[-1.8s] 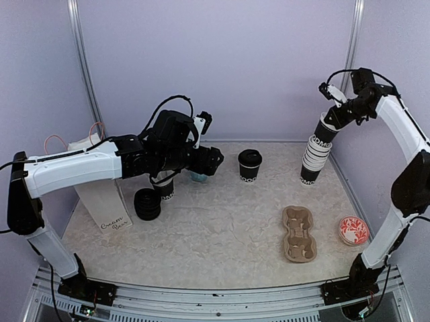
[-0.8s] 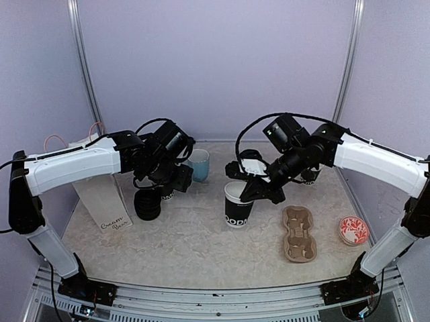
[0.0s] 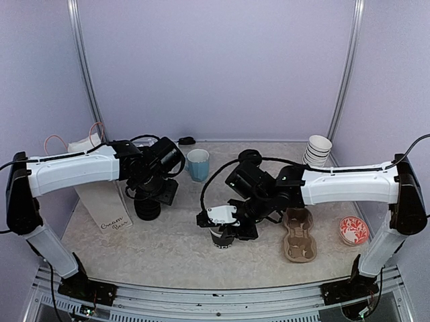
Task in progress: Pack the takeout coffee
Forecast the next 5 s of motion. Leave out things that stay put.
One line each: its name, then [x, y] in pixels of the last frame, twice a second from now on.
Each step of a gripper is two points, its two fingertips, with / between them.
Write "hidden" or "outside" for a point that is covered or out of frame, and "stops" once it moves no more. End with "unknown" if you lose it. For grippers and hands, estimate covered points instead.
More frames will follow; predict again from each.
black plastic lid: [146, 199] [146, 199] [146, 199] [146, 199] [146, 198] [159, 190] [185, 174] [212, 159] [223, 140] [228, 132] [232, 137]
robot's left gripper: [156, 193]/[172, 198] [157, 202]/[170, 208] [155, 202]/[166, 207] [155, 202]/[162, 205] [156, 202]/[160, 204] [160, 204]/[162, 205] [187, 206]/[188, 207] [224, 173]/[225, 173] [225, 131]/[225, 131] [230, 130]/[230, 129] [235, 137]/[235, 137]
robot's right gripper: [222, 238]/[221, 231] [237, 213]/[236, 202] [239, 214]/[239, 203] [239, 215]/[239, 204] [239, 216]/[239, 205] [239, 216]/[239, 205] [250, 208]/[250, 198] [252, 181]/[253, 168] [254, 150]/[251, 146] [247, 138]/[235, 139] [241, 140]/[230, 143]

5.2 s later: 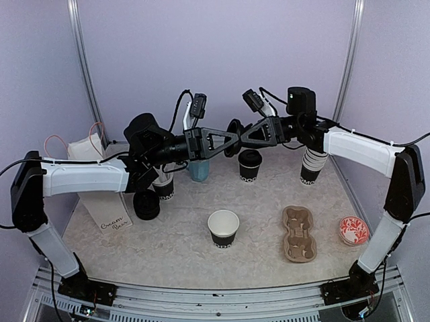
black paper coffee cup: [223, 229] [223, 229] [224, 229] [224, 229] [232, 227] [243, 226] stops
black plastic lid: [233, 138] [241, 148] [250, 161] [256, 177] [256, 191] [259, 198] [251, 209] [248, 212] [249, 209] [249, 211] [244, 217]
robot's left gripper: [237, 137]/[237, 137] [236, 148]/[239, 148] [204, 213]/[215, 222] [203, 236]/[213, 248] [217, 234]/[225, 246] [221, 233]/[230, 246] [203, 227]/[214, 238] [202, 225]/[213, 236] [201, 225]/[213, 236] [201, 225]/[213, 236] [196, 230]/[208, 240]
robot's right gripper: [241, 140]/[230, 143] [243, 145]/[235, 147] [254, 168]/[252, 159] [259, 185]/[257, 171] [260, 199]/[257, 183] [265, 206]/[260, 189] [258, 217]/[252, 201] [254, 219]/[248, 203] [256, 218]/[251, 201] [256, 219]/[250, 202] [254, 224]/[247, 204]

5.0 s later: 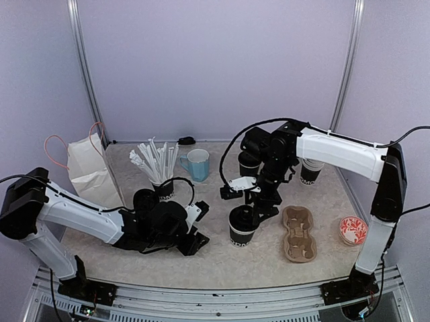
robot's left gripper: [196, 230]/[208, 240] [190, 220]/[203, 227] [208, 196]/[219, 198] [223, 207]/[235, 212] [225, 215]/[235, 219] [225, 212]/[232, 215] [226, 207]/[235, 210] [218, 206]/[229, 210] [213, 213]/[220, 213] [218, 216]/[224, 216] [218, 214]/[225, 214]
robot's right gripper: [254, 224]/[247, 204] [251, 217]/[246, 195] [257, 197]/[260, 185] [256, 214]/[258, 205] [254, 220]/[256, 215] [253, 223]/[255, 221] [252, 223]/[253, 220] [254, 221]/[255, 217] [253, 213]/[254, 210] stops

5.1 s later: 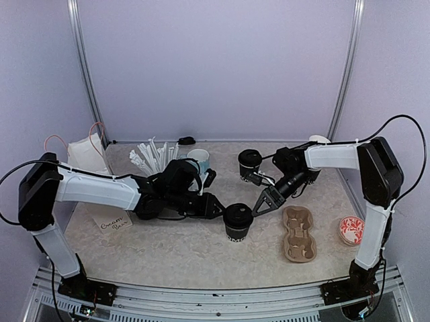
black paper coffee cup: [237, 225] [238, 222] [239, 223] [241, 223] [241, 221] [243, 217] [243, 217] [243, 217] [243, 216] [239, 214] [230, 214]
black plastic lid: [238, 215] [238, 211] [239, 212] [241, 213] [242, 210] [244, 206] [244, 206] [244, 206] [244, 206] [240, 203] [230, 203]
robot's left gripper: [218, 213]/[224, 213] [222, 202]/[229, 203] [217, 192]/[228, 194] [220, 215]/[229, 216] [222, 217]/[230, 218] [226, 214]/[233, 215] [224, 193]/[236, 198] [201, 135]/[229, 142] [183, 124]/[213, 126] [187, 130]/[212, 133] [188, 133]/[213, 136]
robot's right gripper: [253, 216]/[254, 216] [254, 226]/[255, 225] [258, 218]/[259, 216] [257, 213]/[258, 212] [256, 214]/[258, 213] [256, 214]/[258, 214] [262, 202]/[265, 194] [260, 172]/[263, 154] [249, 206]/[246, 180] [246, 213]/[244, 193] [242, 215]/[240, 193]

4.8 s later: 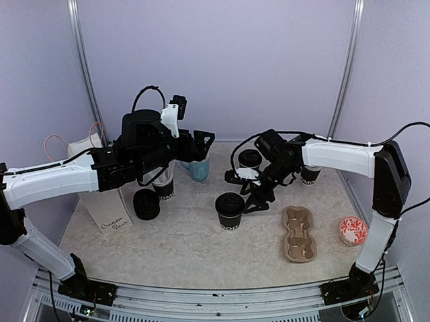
black paper coffee cup: [230, 214] [230, 214] [229, 217] [228, 199] [227, 180] stops
black plastic lid: [230, 203] [230, 203] [229, 206] [228, 188] [227, 169] [226, 171] [226, 171] hidden hidden hidden [226, 171]
brown cardboard cup carrier: [299, 234] [299, 234] [299, 234] [299, 234] [299, 234] [299, 234] [299, 234] [299, 234] [298, 231] [294, 227] [288, 224]
robot's left gripper: [188, 133]/[213, 136] [187, 133]/[213, 136] [187, 136]/[213, 139] [187, 137]/[213, 141] [185, 140]/[212, 143] [182, 140]/[208, 142] [164, 120]/[185, 122] [226, 158]/[239, 170] [240, 168]/[252, 180] [231, 162]/[246, 174] [139, 105]/[158, 101]
robot's right gripper: [243, 213]/[242, 195] [238, 212]/[236, 191] [232, 215]/[230, 196] [229, 192]/[231, 176] [227, 172]/[232, 160] [225, 174]/[233, 162] [237, 166]/[242, 149] [287, 211]/[288, 200] [297, 222]/[297, 222] [272, 213]/[272, 212] [270, 215]/[270, 212]

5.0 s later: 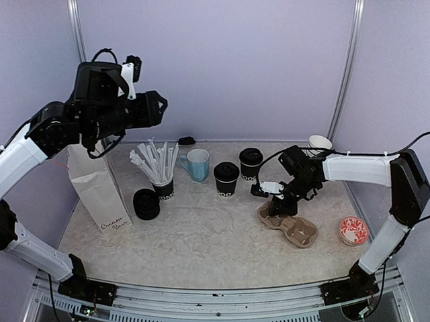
white paper bag with orange handles: [99, 184] [99, 184] [99, 184] [99, 184] [96, 157] [114, 112] [166, 83] [180, 91] [198, 160] [209, 211] [219, 219]
robot's left gripper: [147, 106]/[167, 104] [65, 138]/[87, 127] [58, 154]/[73, 146] [67, 158]/[75, 155] [69, 137]/[69, 137] [90, 78]/[91, 78] [130, 48]/[131, 48] [162, 47]/[163, 47] [201, 127]/[201, 127] [210, 166]/[211, 166] [223, 173]/[224, 174]
robot's right gripper: [270, 215]/[270, 212] [268, 216]/[269, 211] [268, 217]/[268, 212] [268, 217]/[268, 212] [269, 218]/[269, 213] [267, 214]/[268, 208] [272, 208]/[273, 202] [286, 199]/[288, 192] [297, 229]/[297, 225] [307, 227]/[307, 226] [304, 219]/[305, 212]

